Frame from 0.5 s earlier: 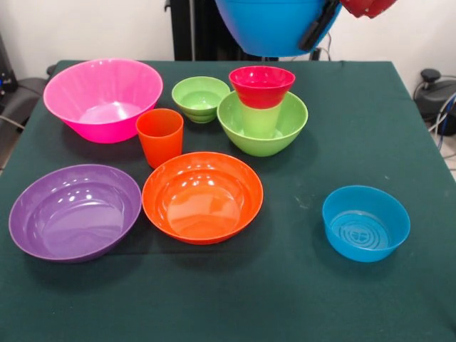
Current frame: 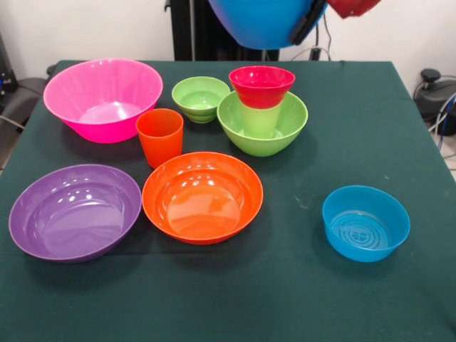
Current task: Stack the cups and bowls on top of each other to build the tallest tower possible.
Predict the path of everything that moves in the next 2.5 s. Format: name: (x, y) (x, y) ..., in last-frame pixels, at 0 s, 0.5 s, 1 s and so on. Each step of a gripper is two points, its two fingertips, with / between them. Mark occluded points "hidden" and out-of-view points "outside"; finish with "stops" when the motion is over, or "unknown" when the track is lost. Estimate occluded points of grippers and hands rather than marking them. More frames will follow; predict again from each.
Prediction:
large blue bowl: (267, 8) (260, 46) (265, 60) (270, 56) (275, 42) (276, 36)
gripper: (290, 37)/(290, 37) (287, 81)/(287, 81) (292, 109)/(292, 109) (294, 102)/(294, 102) (295, 81)/(295, 81) (301, 75)/(301, 75)

